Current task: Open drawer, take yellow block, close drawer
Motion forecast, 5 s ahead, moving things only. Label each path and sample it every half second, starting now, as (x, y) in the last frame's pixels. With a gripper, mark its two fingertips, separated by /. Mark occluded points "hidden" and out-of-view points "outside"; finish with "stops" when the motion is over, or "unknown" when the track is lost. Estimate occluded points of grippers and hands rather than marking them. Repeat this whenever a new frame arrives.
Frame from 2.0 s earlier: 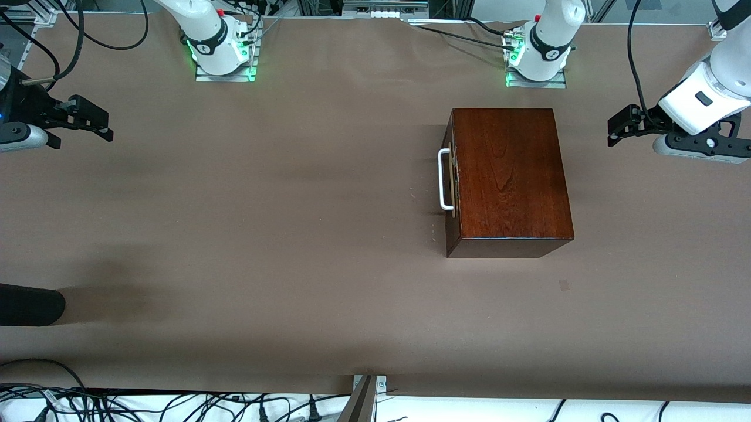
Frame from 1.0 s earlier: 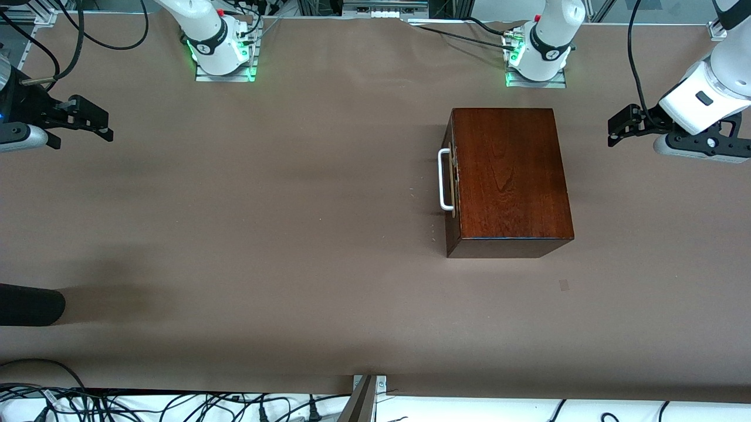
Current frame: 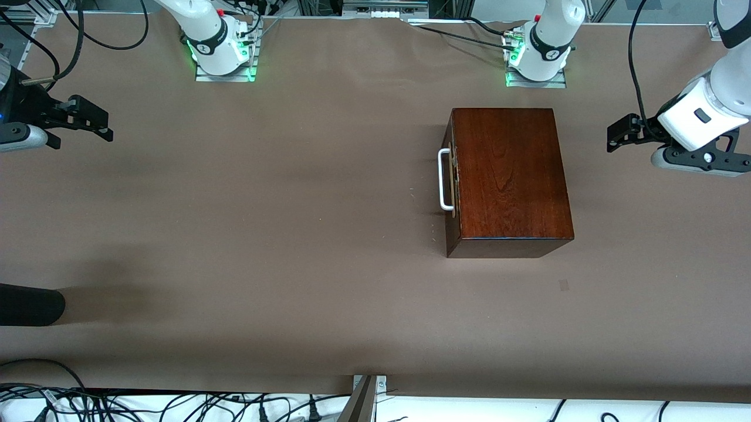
robot's left gripper: (610, 147)/(656, 153) (605, 152)/(650, 158) (602, 152)/(647, 158) (557, 142)/(603, 155) (468, 122)/(512, 125) (407, 136)/(444, 141) (409, 171)/(443, 167) (417, 188)/(450, 185) (415, 189)/(448, 185) (409, 179)/(440, 175) (407, 180)/(438, 177)

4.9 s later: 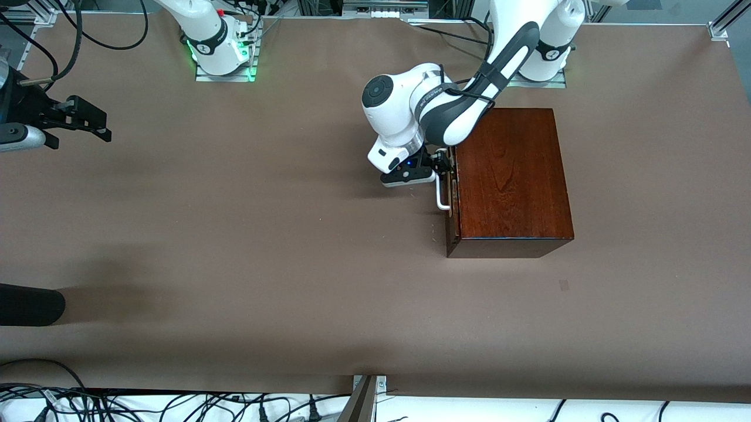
wooden drawer with white handle: (495, 181) (468, 181) (456, 181) (447, 181) stops
yellow block: hidden (440, 162) (428, 162) (419, 163) (419, 163) hidden (419, 163) stops
robot's left gripper: (409, 180)/(440, 176) (382, 180)/(413, 177) (363, 180)/(395, 177) (358, 180)/(390, 177) (367, 162)/(403, 160) (442, 158)/(485, 163) (536, 148)/(583, 159) (583, 161)/(626, 172) (593, 145)/(635, 155) (604, 157)/(650, 162) (611, 140)/(656, 144)
robot's right gripper: (59, 144)/(108, 138) (60, 145)/(108, 138) (60, 145)/(108, 138) (60, 145)/(108, 138) (60, 145)/(108, 138) (76, 147)/(124, 139) (147, 150)/(191, 133) (241, 147)/(278, 122) (326, 140)/(349, 108) (391, 152)/(399, 119) (418, 171)/(421, 141)

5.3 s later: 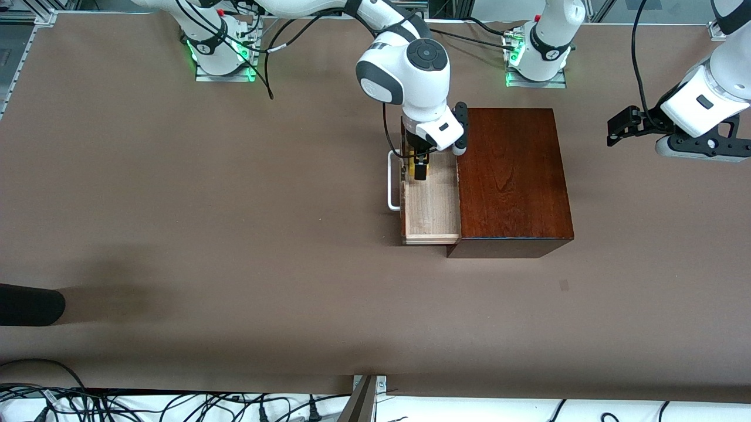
yellow block: (419, 163) (419, 165) (419, 168) (396, 169) (374, 170) (280, 193) (174, 209) (182, 213) (197, 213) (206, 210) (212, 207)
robot's left gripper: (610, 141)/(656, 146) (610, 142)/(655, 146) (610, 142)/(655, 146) (610, 142)/(655, 146) (602, 141)/(646, 146) (546, 100)/(586, 117) (464, 114)/(492, 145) (390, 119)/(402, 157) (363, 147)/(362, 180) (382, 158)/(378, 188) (396, 157)/(392, 188)
robot's right gripper: (421, 178)/(423, 149) (419, 181)/(419, 153) (417, 179)/(417, 162) (416, 176)/(417, 159) (377, 178)/(385, 157) (259, 207)/(278, 186) (159, 212)/(181, 199) (171, 216)/(191, 209) (189, 214)/(208, 211) (203, 209)/(220, 208) (195, 212)/(222, 209)

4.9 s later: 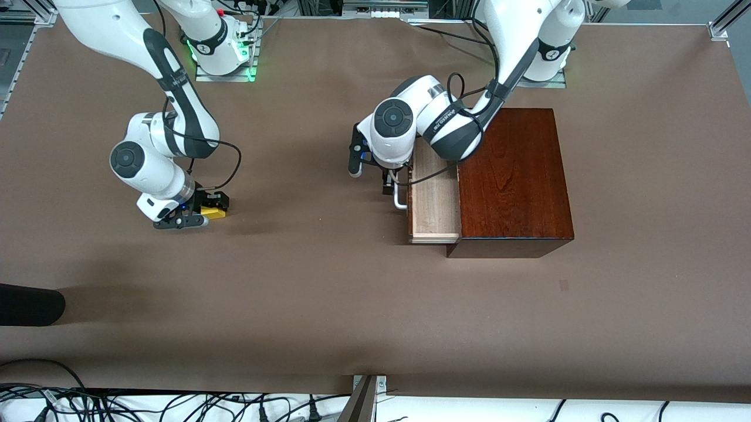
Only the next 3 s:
wooden drawer with white handle: (454, 181) (476, 181) (492, 181) stops
robot's left gripper: (392, 155)/(388, 186) (411, 166)/(409, 197) (431, 172)/(430, 205) (432, 172)/(432, 205) (426, 146)/(441, 179) (509, 150)/(542, 181) (581, 162)/(629, 174)
robot's right gripper: (200, 211)/(223, 209) (160, 191)/(196, 186) (103, 153)/(147, 146) (87, 153)/(132, 147) (82, 153)/(129, 147) (83, 146)/(129, 141) (79, 143)/(125, 139)

